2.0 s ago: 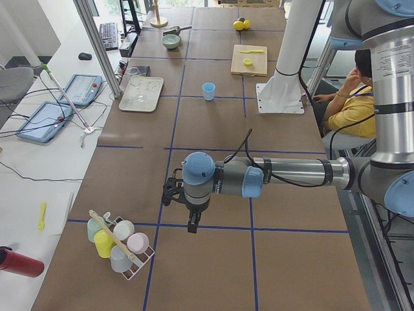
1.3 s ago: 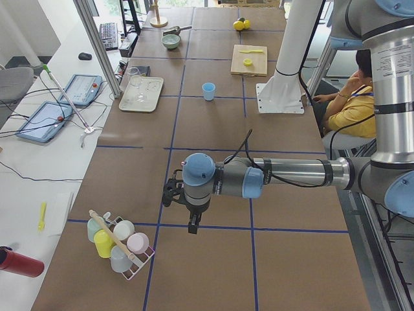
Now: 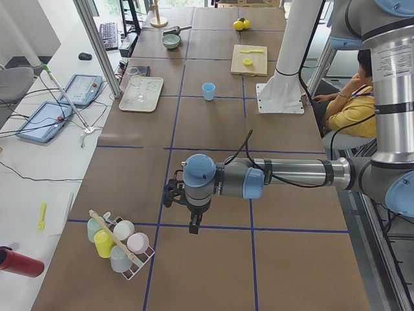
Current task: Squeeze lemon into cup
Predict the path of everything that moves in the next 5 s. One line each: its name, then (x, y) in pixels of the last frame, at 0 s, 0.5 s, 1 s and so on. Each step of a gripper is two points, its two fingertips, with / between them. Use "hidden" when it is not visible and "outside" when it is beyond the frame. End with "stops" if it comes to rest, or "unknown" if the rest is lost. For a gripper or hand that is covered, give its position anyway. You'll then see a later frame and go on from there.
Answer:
yellow lemon slice: (248, 63) (248, 63) (248, 63) (248, 63) (248, 63) (248, 63) (248, 63) (248, 63) (247, 63) (246, 68) (240, 84)
robot's right gripper: (217, 12)/(214, 10) (223, 34)/(219, 31) (232, 52)/(228, 47) (241, 62)/(238, 55) (247, 66)/(244, 59) (248, 68)/(245, 60) (250, 68)/(247, 61) (250, 68)/(247, 62) (249, 68)/(247, 63) (249, 66)/(247, 61) (246, 62)/(246, 60)

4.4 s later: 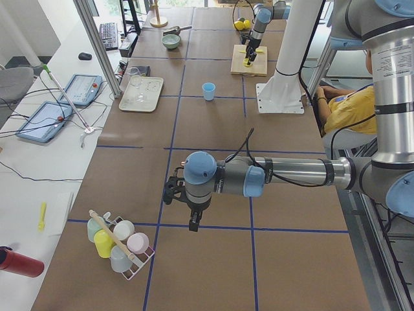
yellow lemon slice: (247, 62) (243, 63) (238, 64) (234, 65) (223, 74) (218, 78) (215, 81) hidden hidden hidden hidden
yellow lemon slice: (247, 64) (242, 79) (237, 95) (231, 111) (190, 121) (173, 114) (163, 104) stops
robot's right gripper: (249, 67)/(247, 62) (247, 63)/(246, 60) (245, 62)/(244, 61) (237, 66)/(237, 65) (224, 73)/(224, 72) (218, 80)/(218, 79) (216, 82)/(216, 80) (210, 85)/(211, 83) (210, 87)/(210, 80) (207, 84)/(208, 75) (197, 60)/(195, 52)

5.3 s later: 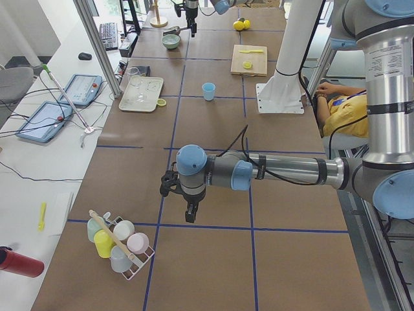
robot's left gripper: (193, 218)/(198, 196) (181, 201)/(188, 181) (167, 179)/(176, 161) (147, 140)/(164, 128) (165, 146)/(180, 132) (180, 163)/(188, 148) (184, 167)/(187, 157) (182, 168)/(186, 159) (184, 169)/(187, 160) stops
robot's right gripper: (194, 41)/(190, 33) (203, 15)/(200, 8) (219, 4)/outside (221, 3)/outside stops

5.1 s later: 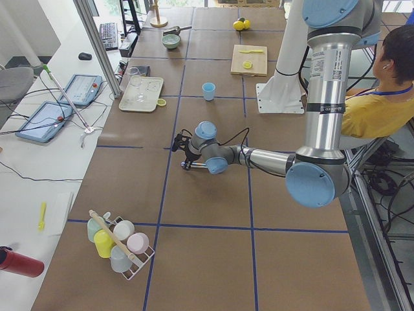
metal muddler with black tip: (202, 166) (201, 166) (201, 165) (199, 160) (194, 130) (187, 97) (189, 81) (196, 74) (202, 68) (204, 77) (205, 72)
robot's left gripper: (185, 169)/(187, 162) (185, 169)/(188, 162) (186, 168)/(187, 163) (184, 160)/(186, 156) (175, 124)/(179, 121) (172, 89)/(177, 86) (185, 50)/(189, 48) (191, 43)/(196, 42) (196, 55)/(201, 53) (199, 64)/(203, 63) (200, 64)/(204, 63)

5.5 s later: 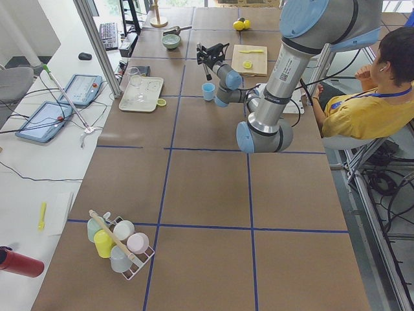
metal muddler with black tip: (204, 62) (201, 73) (198, 85) (198, 100) (202, 121) (205, 141) (208, 155) (207, 156) (207, 157) hidden hidden
robot's left gripper: (198, 49)/(202, 48) (190, 48)/(194, 46) (183, 69)/(187, 68) (185, 102)/(187, 99) (191, 134)/(192, 131) (192, 153)/(193, 150) (191, 159)/(193, 154) (177, 155)/(184, 144) (159, 162)/(172, 151) (161, 197)/(175, 181) (185, 218)/(193, 196)

